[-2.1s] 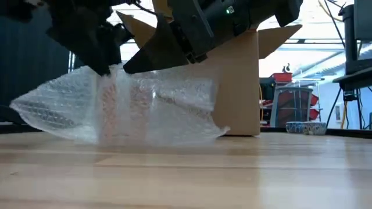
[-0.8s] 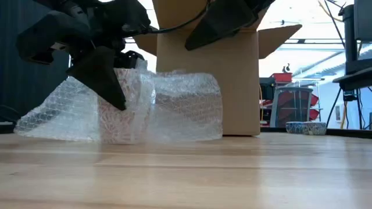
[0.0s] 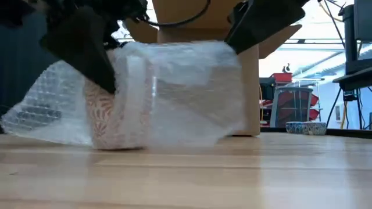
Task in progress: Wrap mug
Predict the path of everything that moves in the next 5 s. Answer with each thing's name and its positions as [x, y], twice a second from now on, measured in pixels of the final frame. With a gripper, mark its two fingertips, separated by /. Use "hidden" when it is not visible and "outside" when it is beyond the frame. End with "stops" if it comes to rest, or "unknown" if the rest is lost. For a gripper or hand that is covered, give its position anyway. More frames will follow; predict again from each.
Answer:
orange patterned mug: [119, 102] [166, 99] [186, 100] [187, 100] [195, 101] [201, 101] [200, 100] [204, 99] stops
bubble wrap sheet: [135, 98] [189, 96] [208, 99] [208, 99] [210, 102] [212, 104] [212, 102] [213, 101] [214, 100] [208, 102] [204, 102]
left gripper: [112, 93]/[128, 78] [173, 95]/[179, 78] [202, 105]/[201, 83] [196, 100]/[199, 82] [209, 86]/[207, 71] [216, 68]/[212, 59] [204, 38]/[202, 37] [195, 15]/[188, 13] [198, 49]/[190, 51] [187, 73]/[177, 73] [186, 74]/[177, 74]
right gripper: [224, 55]/[221, 51] [249, 51]/[246, 46] [282, 32]/[279, 28] [259, 10]/[255, 6] [233, 34]/[232, 29] [212, 54]/[214, 48] [210, 58]/[216, 53] [211, 65]/[218, 58] [209, 71]/[219, 63] [199, 67]/[209, 60] [224, 16]/[227, 13]

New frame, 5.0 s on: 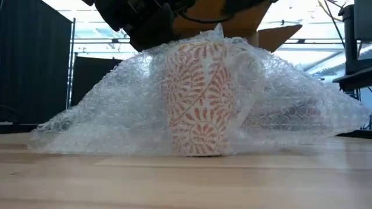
orange patterned mug: [206, 99] [207, 99] [208, 99] [208, 99] [199, 96] [193, 94] [193, 96] [195, 98] stops
bubble wrap sheet: [204, 102] [201, 102] [196, 103] [191, 103] [202, 98] [209, 96] [203, 100] [199, 103] [199, 103] [202, 103] [199, 100]
left gripper: [186, 74]/[177, 74] [187, 74]/[178, 74] [188, 73]/[179, 73] [188, 51]/[180, 52] [186, 67]/[179, 68] [185, 80]/[178, 80] [188, 78]/[180, 78] [190, 74]/[182, 74] [192, 65]/[184, 65] [197, 67]/[189, 67] [194, 74]/[185, 74]
right gripper: [224, 16]/[227, 13] [207, 38]/[212, 38] [211, 67]/[216, 56] [199, 79]/[206, 65] [210, 53]/[215, 48] [218, 34]/[220, 36] [208, 47]/[211, 45] [204, 60]/[206, 54] [206, 74]/[208, 61] [207, 75]/[209, 62] [221, 36]/[223, 38]

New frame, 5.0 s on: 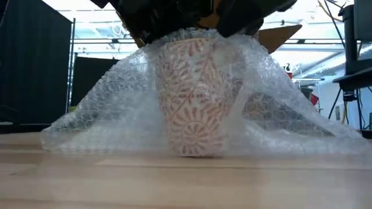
orange patterned mug: [198, 97] [194, 96] [204, 97] [207, 97] [207, 97] [208, 98] stops
bubble wrap sheet: [199, 100] [197, 99] [195, 100] [190, 100] [188, 100] [195, 102] [204, 104] [208, 105] [208, 105] [207, 105] [202, 105]
left gripper: [194, 74]/[185, 74] [189, 77]/[181, 77] [201, 56]/[192, 57] [185, 42]/[180, 42] [206, 39]/[200, 41] [204, 51]/[204, 49] [194, 66]/[202, 57] [190, 72]/[201, 61] stops
right gripper: [221, 36]/[223, 38] [203, 45]/[208, 46] [216, 72]/[215, 61] [221, 79]/[219, 65] [221, 80]/[219, 65] [224, 62]/[223, 52] [227, 41]/[229, 35] [233, 23]/[238, 20] [241, 7]/[247, 5] [282, 74]/[281, 70] [273, 99]/[268, 93]

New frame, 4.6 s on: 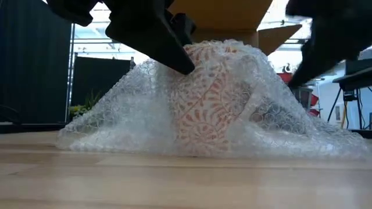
orange patterned mug: [209, 100] [209, 100] [208, 100] [205, 99] [201, 99] [196, 98] [193, 93] [190, 82] [184, 80] [180, 80] [181, 80]
bubble wrap sheet: [206, 105] [201, 105] [195, 104] [186, 104] [181, 103] [176, 102] [175, 98] [185, 91] [184, 90] [187, 91] [190, 92]
left gripper: [190, 73]/[200, 62] [188, 71]/[199, 61] [187, 70]/[197, 60] [185, 69]/[196, 59] [181, 71]/[193, 60] [180, 75]/[190, 62] [177, 68]/[187, 53] [161, 50]/[176, 37] [153, 44]/[169, 32] [147, 44]/[164, 32] [148, 45]/[165, 33]
right gripper: [291, 87]/[288, 83] [268, 102]/[262, 96] [249, 115]/[241, 108] [243, 124]/[236, 117] [238, 130]/[232, 123] [234, 128]/[228, 122] [230, 116]/[225, 109] [232, 99]/[225, 93] [237, 122]/[228, 115] [242, 118]/[233, 112] [246, 118]/[237, 112]

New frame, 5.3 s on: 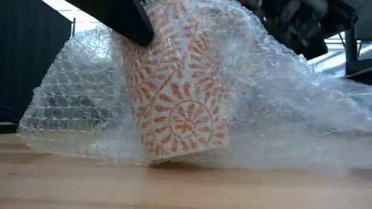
orange patterned mug: [181, 80] [181, 80] [180, 80] [180, 80] [200, 80] [215, 80] [224, 81] [227, 81] [223, 79] [219, 78] [214, 76]
bubble wrap sheet: [192, 92] [191, 92] [190, 92] [189, 92] [205, 93] [215, 93] [216, 90] [216, 89] [212, 89] [208, 90] [203, 90]
left gripper: [148, 45]/[165, 33] [148, 45]/[165, 33] [147, 45]/[165, 33] [147, 45]/[164, 33] [175, 52]/[189, 40] [194, 53]/[205, 42] [198, 48]/[209, 36] [197, 43]/[208, 31] [191, 42]/[204, 30] [186, 41]/[199, 29] [181, 39]/[195, 27]
right gripper: [256, 112]/[247, 107] [247, 116]/[239, 111] [239, 121]/[231, 115] [231, 125]/[223, 118] [244, 122]/[236, 116] [253, 118]/[245, 112] [257, 113]/[249, 107] [245, 116]/[238, 110] [235, 122]/[228, 116] [236, 121]/[229, 115] [245, 116]/[238, 110]

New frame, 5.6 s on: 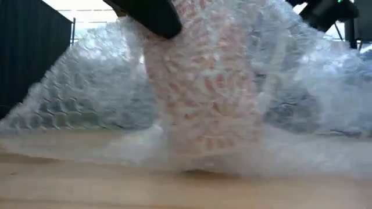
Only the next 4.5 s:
orange patterned mug: [208, 74] [200, 72] [203, 73] [196, 72] [191, 77] [195, 93] [196, 95] [197, 94] stops
bubble wrap sheet: [196, 91] [191, 90] [191, 90] [194, 86] [199, 86] [203, 95] [210, 94] [206, 95] [201, 97] [197, 98]
left gripper: [175, 36]/[189, 25] [172, 30]/[186, 21] [176, 29]/[189, 20] [168, 33]/[185, 23] [165, 41]/[187, 31] [172, 57]/[194, 46] [178, 57]/[198, 46] [173, 47]/[195, 39] [169, 37]/[193, 32] [166, 28]/[191, 27]
right gripper: [256, 109]/[249, 103] [248, 120]/[240, 114] [236, 126]/[228, 119] [232, 127]/[225, 120] [231, 117]/[225, 110] [229, 79]/[223, 74] [217, 23]/[215, 19] [210, 23]/[208, 19] [202, 23]/[202, 19] [196, 23]/[196, 19]

